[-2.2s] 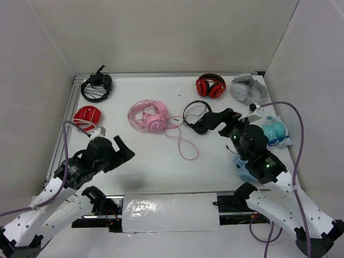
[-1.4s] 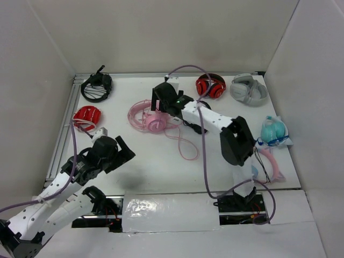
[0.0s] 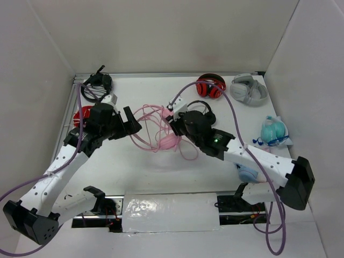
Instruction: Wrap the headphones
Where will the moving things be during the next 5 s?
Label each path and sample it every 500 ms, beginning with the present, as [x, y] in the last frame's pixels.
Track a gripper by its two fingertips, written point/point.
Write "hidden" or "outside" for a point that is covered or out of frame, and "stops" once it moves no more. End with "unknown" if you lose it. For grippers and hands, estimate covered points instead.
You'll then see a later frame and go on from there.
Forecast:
pink headphones with cable: [156, 128] [159, 133] [154, 117] [149, 90] [150, 104] [151, 117] [144, 110] [131, 104] [133, 95] [132, 101] [129, 110]
robot's left gripper: [124, 131]/[140, 126] [135, 132]/[140, 131] [131, 125]/[135, 125] [118, 80]/[123, 80] [123, 77]/[126, 81] [132, 84]/[135, 87] [124, 102]/[127, 102] [101, 111]/[104, 110] [108, 82]/[110, 82] [108, 75]/[110, 76] [102, 75]/[104, 77]
robot's right gripper: [170, 121]/[177, 115] [172, 126]/[179, 120] [163, 130]/[179, 116] [184, 127]/[201, 118] [165, 135]/[177, 122] [164, 115]/[164, 115] [240, 88]/[240, 88] [260, 96]/[260, 96] [204, 115]/[213, 115] [167, 121]/[180, 109] [143, 139]/[152, 124]

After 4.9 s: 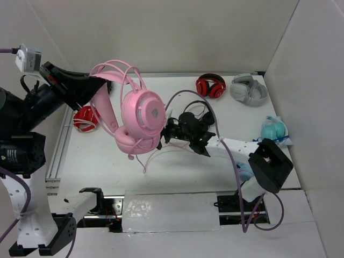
pink headphones with cable: [129, 109] [128, 111] [127, 105] [127, 97] [126, 85] [125, 80] [125, 88] [149, 105] [147, 94] [141, 72] [137, 75]
robot's left gripper: [102, 74]/[105, 76] [101, 78]/[104, 80] [100, 77]/[103, 78] [97, 73]/[100, 74] [98, 68]/[100, 69] [103, 81]/[105, 79] [102, 99]/[104, 97] [125, 106]/[128, 105] [126, 100]/[128, 99] [118, 76]/[120, 75] [111, 73]/[114, 72]
robot's right gripper: [146, 139]/[155, 124] [155, 136]/[166, 122] [153, 158]/[163, 143] [152, 164]/[164, 150] [139, 160]/[140, 159] [150, 178]/[150, 178] [180, 153]/[180, 153] [189, 136]/[189, 136] [179, 118]/[179, 118] [172, 98]/[172, 98] [142, 126]/[142, 126]

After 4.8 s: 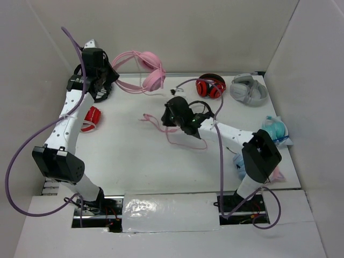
pink headphones with cable: [138, 73] [135, 80] [138, 85] [157, 111] [164, 129] [164, 138] [166, 120] [162, 80] [144, 67] [134, 84] [144, 105]
robot's left gripper: [114, 75]/[117, 74] [110, 78]/[113, 77] [113, 90]/[115, 89] [135, 106]/[137, 106] [145, 116]/[147, 117] [148, 110]/[150, 112] [146, 92]/[148, 94] [134, 59]/[136, 59] [117, 70]/[119, 68] [108, 97]/[110, 95] [121, 107]/[123, 106]
robot's right gripper: [162, 119]/[162, 119] [147, 118]/[147, 118] [193, 95]/[193, 95] [185, 86]/[185, 86] [188, 85]/[188, 85] [163, 109]/[164, 107] [146, 122]/[149, 109] [149, 150]/[150, 148] [157, 163]/[157, 163] [178, 152]/[178, 152] [186, 120]/[186, 120]

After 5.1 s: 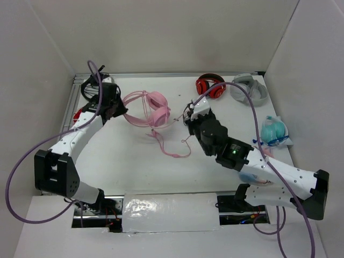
pink headphones with cable: [146, 109] [160, 135] [162, 146] [160, 138] [157, 113] [157, 79] [144, 79] [142, 99] [153, 113] [167, 131] [171, 144]
robot's left gripper: [124, 110]/[126, 109] [140, 124]/[142, 124] [147, 125]/[149, 127] [145, 106]/[147, 108] [137, 83]/[138, 85] [136, 57]/[139, 58] [114, 73]/[117, 72] [115, 98]/[117, 97] [129, 109]/[131, 108] [148, 118]/[150, 119] [159, 121]/[161, 123]
robot's right gripper: [188, 113]/[188, 113] [183, 95]/[183, 95] [172, 107]/[172, 107] [153, 123]/[154, 119] [143, 139]/[144, 135] [148, 168]/[148, 168] [158, 167]/[158, 167] [183, 141]/[183, 141] [187, 110]/[187, 110] [184, 93]/[184, 93] [184, 96]/[184, 96]

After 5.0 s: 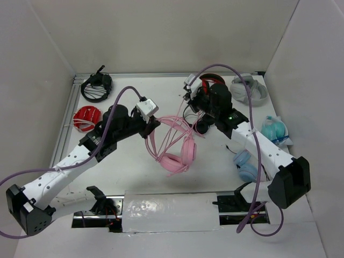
pink headphones with cable: [171, 144] [167, 140] [169, 140] [170, 123] [167, 114] [165, 85] [155, 91] [151, 122] [144, 112] [151, 114] [159, 129]
robot's left gripper: [159, 121]/[161, 123] [153, 115]/[155, 117] [157, 109]/[158, 111] [151, 90]/[153, 93] [143, 85]/[146, 87] [138, 73]/[141, 73] [128, 88]/[130, 87] [128, 121]/[130, 120] [122, 112]/[124, 111] [127, 112]/[129, 111] [137, 123]/[139, 123]
robot's right gripper: [184, 96]/[184, 96] [189, 102]/[189, 102] [169, 115]/[172, 109] [150, 129]/[154, 121] [143, 133]/[143, 132] [152, 155]/[152, 155] [164, 157]/[164, 157] [164, 137]/[164, 137] [178, 131]/[178, 131] [182, 128]/[182, 128] [179, 115]/[179, 115]

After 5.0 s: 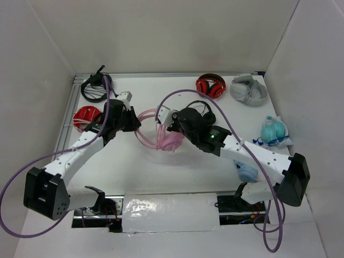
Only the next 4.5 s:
pink headphones with cable: [159, 130] [163, 149] [160, 159] [161, 161] [162, 150] [161, 119] [158, 98] [157, 97] stops
robot's left gripper: [138, 124]/[141, 124] [147, 137]/[149, 138] [146, 144]/[148, 144] [147, 143]/[149, 144] [147, 137]/[149, 138] [142, 112]/[144, 112] [140, 95]/[142, 95] [138, 97]/[141, 95] [132, 97]/[145, 90] [118, 100]/[134, 94]
robot's right gripper: [178, 115]/[178, 114] [171, 125]/[172, 122] [170, 139]/[172, 130] [171, 136]/[177, 122] [177, 133]/[186, 116] [196, 105]/[214, 102] [203, 110]/[221, 110] [203, 112]/[221, 111] [206, 109]/[224, 108] [215, 110]/[232, 112]

